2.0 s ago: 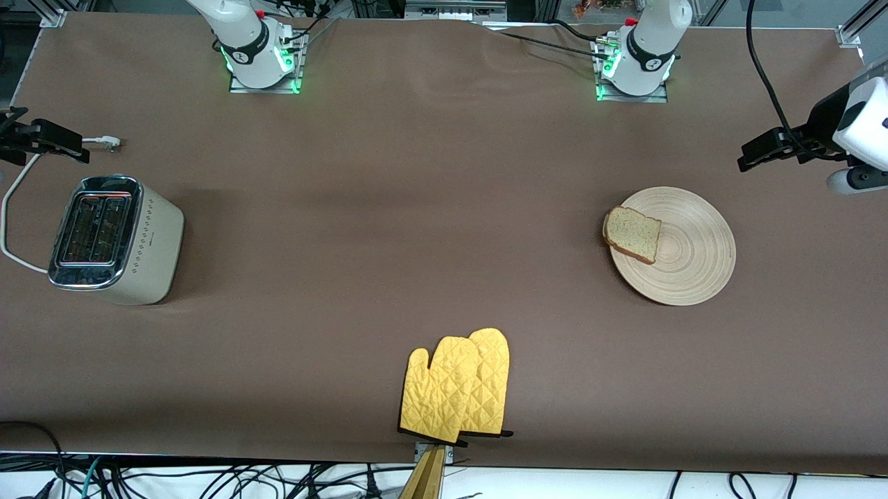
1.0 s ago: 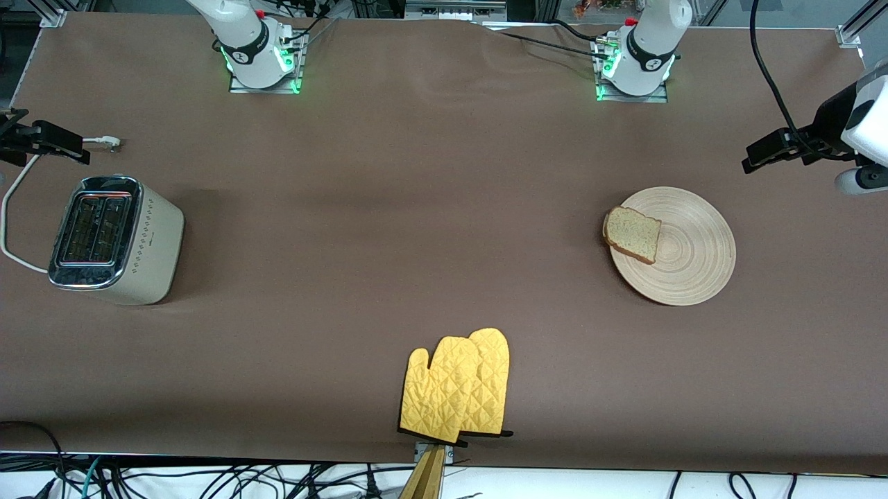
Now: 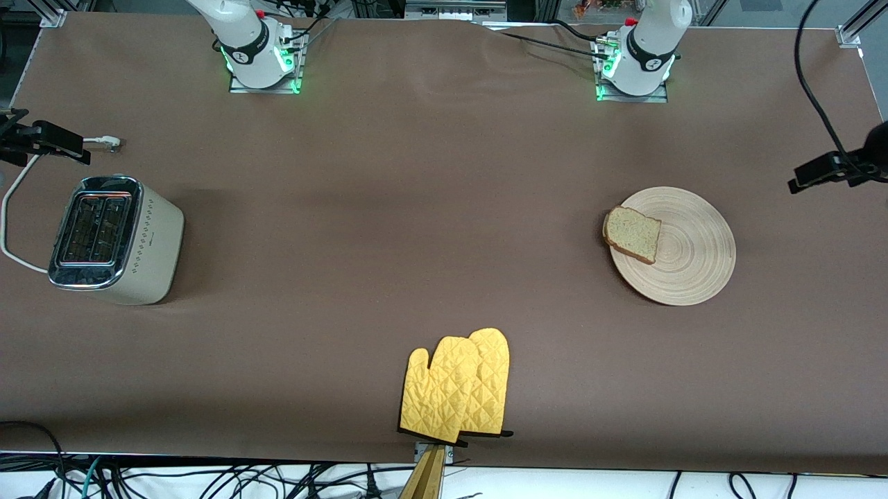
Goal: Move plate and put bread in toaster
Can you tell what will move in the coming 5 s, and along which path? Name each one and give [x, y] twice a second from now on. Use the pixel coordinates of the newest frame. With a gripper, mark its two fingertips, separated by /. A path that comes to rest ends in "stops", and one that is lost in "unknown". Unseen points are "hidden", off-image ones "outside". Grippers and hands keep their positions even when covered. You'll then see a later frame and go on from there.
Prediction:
round wooden plate: [672, 245] [672, 245] [672, 245] [672, 245] [672, 245] [672, 245] [672, 244] [667, 245] [635, 254] [579, 264] [522, 264]
slice of bread: [633, 234] [633, 234] [633, 234] [633, 234] [633, 234] [633, 234] [633, 232] [628, 232] [596, 240] [540, 252] [485, 255]
robot's left gripper: [792, 187]/[846, 180] [813, 203]/[853, 204] [772, 219]/[794, 230] [745, 236]/[759, 250] [728, 234]/[737, 247] [718, 237]/[722, 244] [709, 240]/[711, 244] [708, 242]/[709, 244] [677, 249]/[677, 250] [619, 259]/[620, 260] [544, 252]/[544, 253]

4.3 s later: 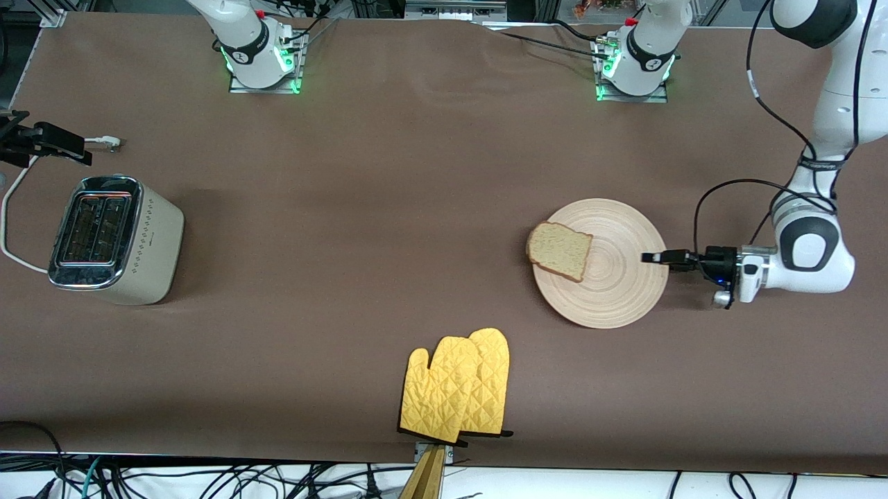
round wooden plate: [601, 263] [543, 264] [486, 264] [429, 265] stops
slice of bread: [561, 251] [506, 254] [451, 257] [397, 261] stops
robot's left gripper: [641, 258]/[641, 259] [574, 256]/[574, 257] [496, 255]/[498, 256] [469, 255]/[471, 256] [471, 255]/[475, 256] [536, 267]/[547, 270] [647, 248]/[665, 252] [697, 217]/[737, 220] [740, 209]/[795, 207] [758, 208]/[816, 205] [776, 197]/[834, 189]
robot's right gripper: [29, 162]/[87, 160] [29, 162]/[87, 160] [31, 163]/[88, 161] [32, 163]/[88, 161] [35, 167]/[91, 165] [43, 167]/[98, 164] [126, 196]/[168, 198] [240, 230]/[280, 239] [311, 256]/[348, 266] [344, 252]/[379, 261] [353, 252]/[388, 261]

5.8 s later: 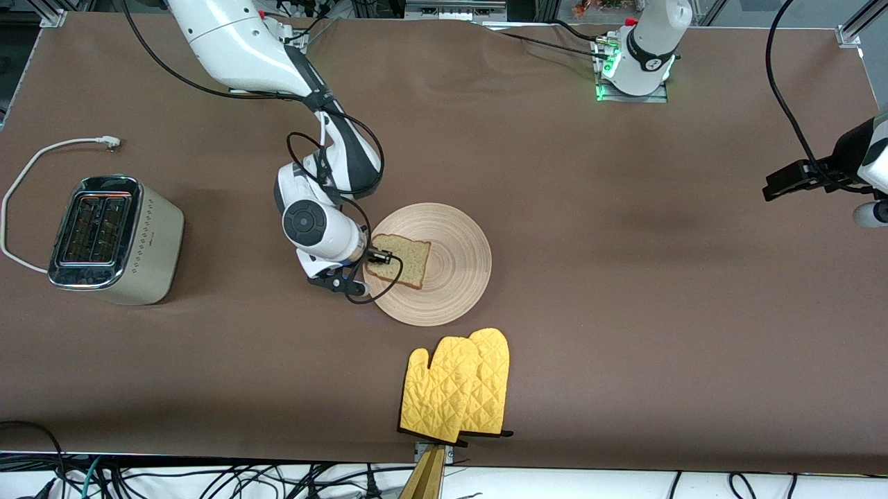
slice of bread: [398, 261] [401, 261] [400, 262] [360, 253] [267, 231] [156, 208] [80, 208] [57, 222] [63, 231] [72, 234] [79, 236]
robot's right gripper: [364, 255]/[381, 260] [373, 257]/[375, 257] [372, 255]/[374, 256] [338, 246]/[340, 247] [243, 222]/[245, 223] [113, 201]/[116, 201] [15, 193]/[19, 193] [13, 218]/[16, 218] [13, 224]/[17, 224] [28, 228]/[31, 228] [47, 233]/[50, 233]

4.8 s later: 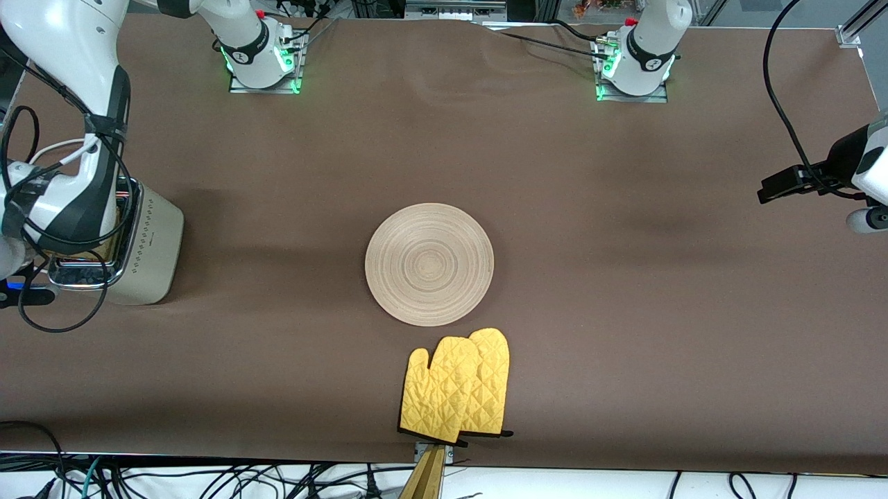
slice of bread: [79, 236] hidden hidden hidden hidden hidden [105, 230] stops
robot's right gripper: [38, 230]/[41, 230] [53, 234]/[56, 235] [72, 236]/[74, 237] [90, 237]/[93, 237] [94, 237]/[101, 238] [69, 240]/[114, 246] [39, 225]/[98, 231] [93, 216]/[150, 215] [126, 206]/[180, 197] [64, 184]/[117, 178] [49, 164]/[105, 159]

